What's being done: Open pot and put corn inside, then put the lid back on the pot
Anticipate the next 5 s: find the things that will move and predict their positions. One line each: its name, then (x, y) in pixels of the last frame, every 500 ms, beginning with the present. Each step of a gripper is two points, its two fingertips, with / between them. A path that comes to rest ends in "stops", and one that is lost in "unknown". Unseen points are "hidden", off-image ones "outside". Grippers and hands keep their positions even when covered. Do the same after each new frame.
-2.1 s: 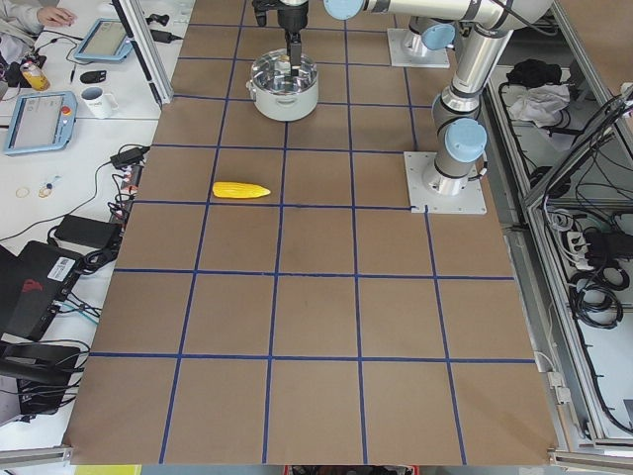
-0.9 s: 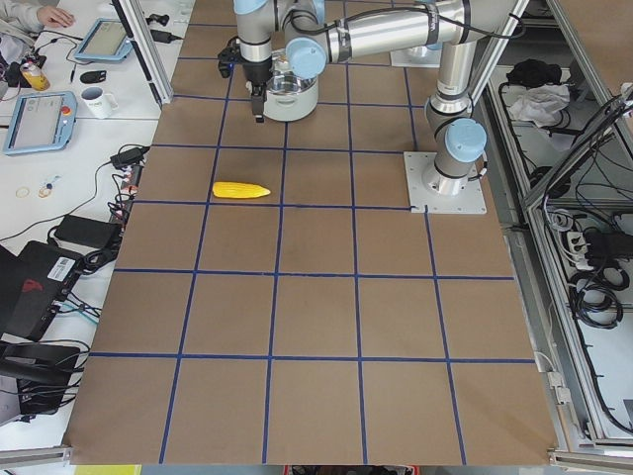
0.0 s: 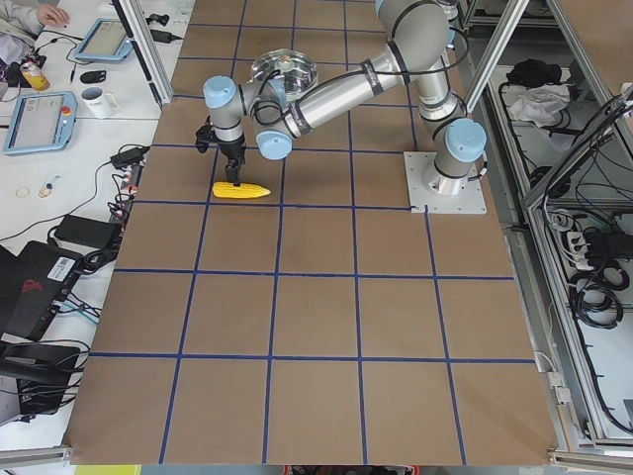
yellow corn cob: (240, 190) (240, 190) (240, 188) (238, 184) (238, 177) (243, 144) (249, 111) (257, 81) (276, 61) (286, 56) (288, 66)
robot's left gripper: (238, 185)/(243, 165) (241, 196)/(247, 175) (242, 199)/(248, 181) (243, 195)/(246, 186) (241, 187)/(244, 178) (243, 159)/(245, 152) (248, 117)/(250, 111) (261, 87)/(262, 80) (282, 62)/(283, 56) (290, 66)/(292, 61) (291, 75)/(293, 69)
robot's right gripper: outside (286, 11)/outside (277, 58)/(281, 44) (280, 69)/(284, 55) (281, 70)/(284, 58) (281, 66)/(282, 58) (281, 45)/(283, 37) outside outside stops

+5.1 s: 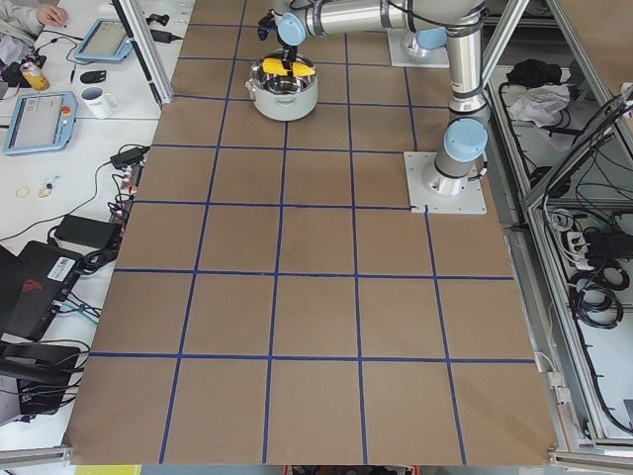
yellow corn cob: (288, 68) (284, 79) (281, 83) stops
robot's left gripper: (291, 75)/(293, 69) (289, 78)/(293, 65) (290, 78)/(295, 62) (269, 94)/(273, 76) (273, 93)/(276, 73) (273, 85)/(275, 66) stops
robot's right gripper: outside outside outside outside (282, 34)/(283, 27) (281, 57)/(281, 49) (284, 63)/(284, 55) stops

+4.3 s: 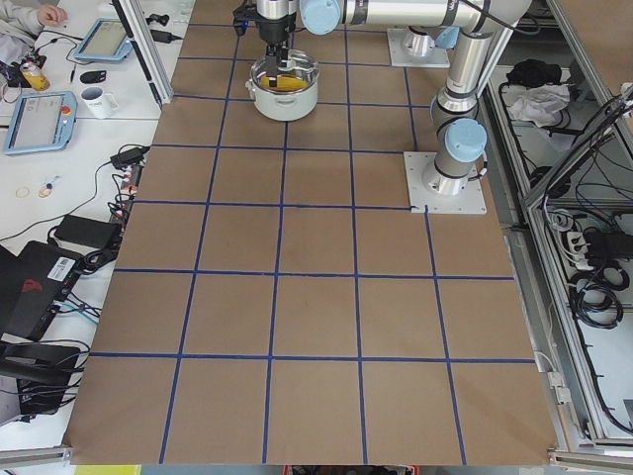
robot's right gripper: (284, 68)/(284, 60) (283, 68)/(283, 60) (281, 67)/(281, 59) (281, 67)/(281, 59) (281, 69)/(281, 61) (282, 69)/(282, 61) (282, 69)/(282, 58) (286, 34)/(287, 20) outside stops

